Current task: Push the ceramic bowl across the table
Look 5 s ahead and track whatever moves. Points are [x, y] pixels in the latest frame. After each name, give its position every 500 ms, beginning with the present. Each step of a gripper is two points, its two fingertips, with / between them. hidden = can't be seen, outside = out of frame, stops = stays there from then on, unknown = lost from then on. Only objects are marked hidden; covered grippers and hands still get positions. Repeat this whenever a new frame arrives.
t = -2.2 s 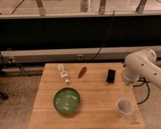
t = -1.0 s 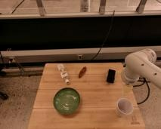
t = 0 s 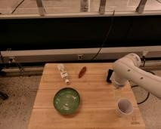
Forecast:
robot's right gripper: [116, 96]/[110, 78] [110, 99]/[105, 81] [106, 100]/[100, 83] [105, 101]/[99, 84] [103, 102]/[97, 85] [103, 103]/[96, 86] [103, 104]/[96, 87] [102, 104]/[95, 88] [102, 105]/[95, 89] [102, 106]/[94, 90] [102, 106]/[94, 91]

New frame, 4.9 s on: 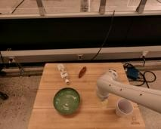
green ceramic bowl: [67, 101] [67, 101] [67, 101] [67, 101] [67, 101] [67, 101] [67, 101] [67, 101] [67, 101] [60, 101] [54, 100]
robot's right gripper: [102, 106]/[94, 90] [102, 107]/[94, 91] [102, 108]/[93, 92] [101, 108]/[92, 93] [100, 108]/[92, 95] [97, 106]/[91, 97] [93, 102]/[93, 101] [90, 102]/[89, 101] [83, 103]/[82, 102] [75, 103]/[74, 102] [70, 104]/[69, 104]

